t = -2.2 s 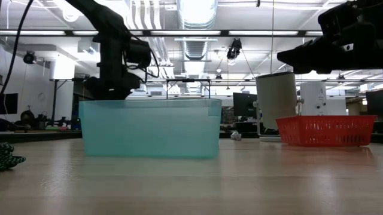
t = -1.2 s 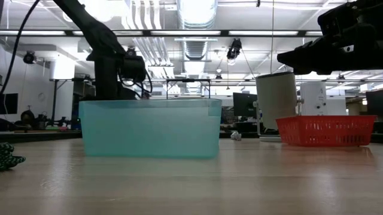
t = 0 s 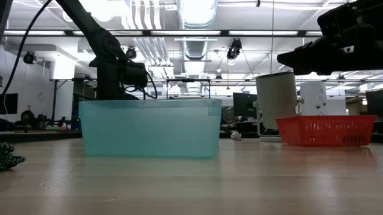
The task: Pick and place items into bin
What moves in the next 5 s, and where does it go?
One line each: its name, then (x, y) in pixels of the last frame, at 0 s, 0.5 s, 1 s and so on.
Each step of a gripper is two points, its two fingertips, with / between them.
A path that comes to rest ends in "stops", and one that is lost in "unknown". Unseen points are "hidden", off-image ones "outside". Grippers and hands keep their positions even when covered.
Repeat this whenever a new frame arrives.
black bundled cable: hidden hidden hidden hidden (95, 99) (111, 93) (130, 85) (144, 75) (152, 64) (166, 71) (172, 82)
robot's left gripper: (104, 140)/(108, 140) (87, 135)/(87, 135) (72, 128)/(72, 128) (72, 115)/(72, 115) (89, 102)/(89, 102) (107, 98)/(107, 98) (127, 89)/(126, 89) (139, 81)/(139, 81) (148, 71)/(147, 71) (162, 77)/(161, 77) (165, 85)/(164, 85)
robot's right gripper: (275, 60)/(275, 60) (275, 60)/(275, 60) (275, 60)/(275, 60) (275, 60)/(275, 60) (275, 60)/(275, 60) (275, 60)/(275, 60) (275, 64)/(275, 64) (276, 64)/(276, 64) (276, 64)/(276, 64) (276, 67)/(276, 67) (276, 68)/(276, 68)

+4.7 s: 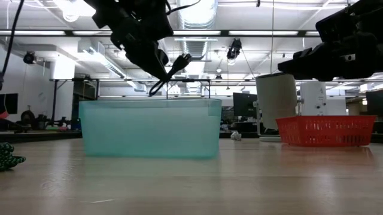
black bundled cable: (171, 74) (172, 88) (174, 101) hidden hidden hidden hidden hidden hidden hidden hidden
robot's left gripper: (165, 80)/(165, 80) (165, 87)/(165, 87) (164, 107)/(164, 107) (166, 117)/(166, 117) (164, 126)/(164, 127) (161, 129)/(161, 129) (159, 131)/(159, 131) (160, 129)/(160, 130) stops

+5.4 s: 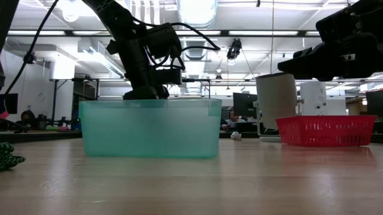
robot's left gripper: (163, 128)/(161, 129) (165, 125)/(163, 128) (172, 114)/(171, 116) (187, 100)/(188, 100) (203, 88)/(208, 85) (201, 94)/(206, 91) (206, 84)/(211, 81) (194, 89)/(197, 88) (160, 72)/(160, 71) (110, 42)/(98, 32) (21, 84)/outside

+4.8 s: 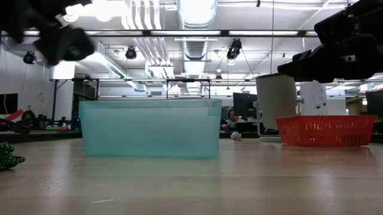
robot's left gripper: (57, 64)/(29, 44) outside outside outside outside outside outside outside outside outside outside
robot's right gripper: (276, 71)/(276, 71) (282, 66)/(282, 66) (282, 66)/(282, 66) (282, 66)/(282, 66) (283, 68)/(283, 68) stops

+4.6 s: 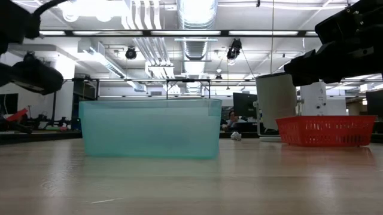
green and black rope bundle: hidden (6, 24) (21, 27) (46, 32) (71, 35) (95, 35) (120, 36) (135, 32) (145, 32) (157, 45) (169, 61)
robot's left gripper: outside outside outside (44, 33)/(38, 32) (80, 20)/(76, 20) (115, 34)/(113, 34) (130, 42)/(128, 42) (143, 43)/(141, 43) (148, 45)/(146, 46) (154, 56)/(153, 56) (166, 71)/(165, 71)

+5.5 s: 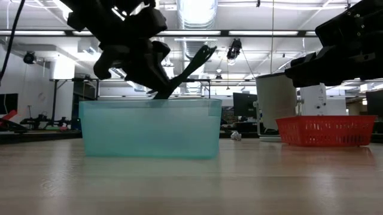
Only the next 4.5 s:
green and black rope bundle: (181, 78) (175, 97) (175, 105) (176, 112) (177, 118) hidden hidden hidden hidden hidden
translucent teal plastic bin: (150, 128) (150, 128) (150, 128) (145, 128) (141, 128) stops
robot's left gripper: (169, 90)/(169, 91) (165, 104)/(164, 104) (166, 111)/(166, 112) (169, 125)/(168, 125) (169, 123)/(169, 124) (172, 120)/(170, 123) (174, 118)/(171, 123) (177, 109)/(175, 113) (182, 102)/(177, 106) (187, 84)/(179, 87)

